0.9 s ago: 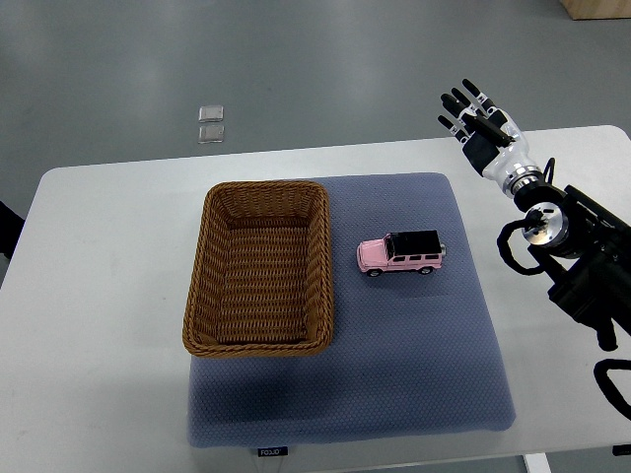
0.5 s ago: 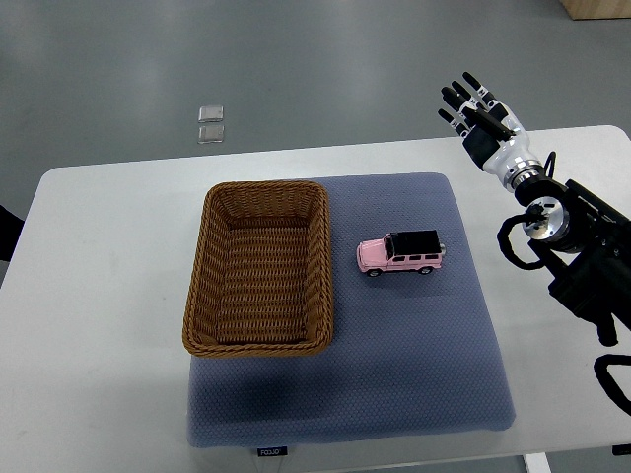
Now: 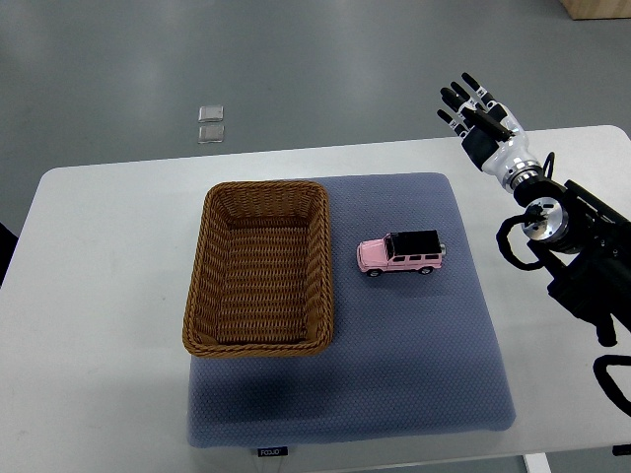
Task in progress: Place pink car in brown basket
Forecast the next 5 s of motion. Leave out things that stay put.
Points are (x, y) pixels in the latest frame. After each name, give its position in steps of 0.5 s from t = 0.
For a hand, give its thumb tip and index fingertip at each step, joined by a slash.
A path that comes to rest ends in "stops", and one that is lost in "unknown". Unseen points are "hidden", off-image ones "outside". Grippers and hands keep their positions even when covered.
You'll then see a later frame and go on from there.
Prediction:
pink toy car with black roof: (401, 253) (401, 253) (401, 253) (401, 253) (401, 253) (401, 253) (402, 255) (402, 252) (398, 222) (355, 170) (251, 210)
black and white robot hand: (444, 92)/(464, 75) (443, 92)/(464, 76) (454, 66)/(481, 38) (420, 106)/(415, 45) (425, 210)/(380, 162) (423, 272)/(377, 227) (420, 274)/(382, 237) (417, 267)/(385, 234) (412, 236)/(383, 203) (372, 183)/(341, 147) (272, 221)/(234, 187)

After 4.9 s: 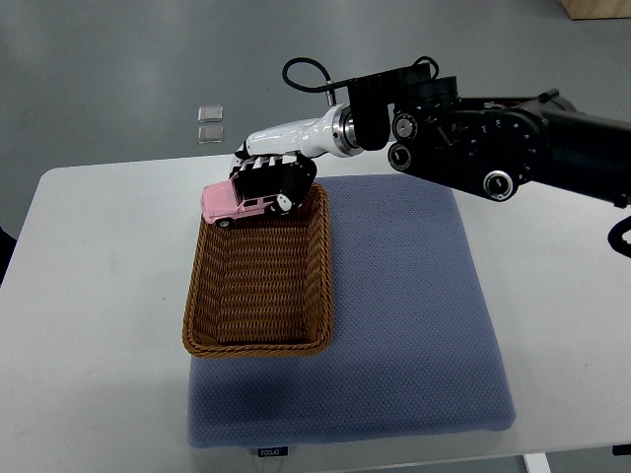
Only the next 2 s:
pink toy car with black roof: (248, 198) (259, 253) (260, 267) stops
black and white robot hand: (271, 209)/(232, 175) (276, 265)/(243, 230) (282, 274)/(239, 235) (273, 235)/(232, 182) (314, 134)/(311, 80)

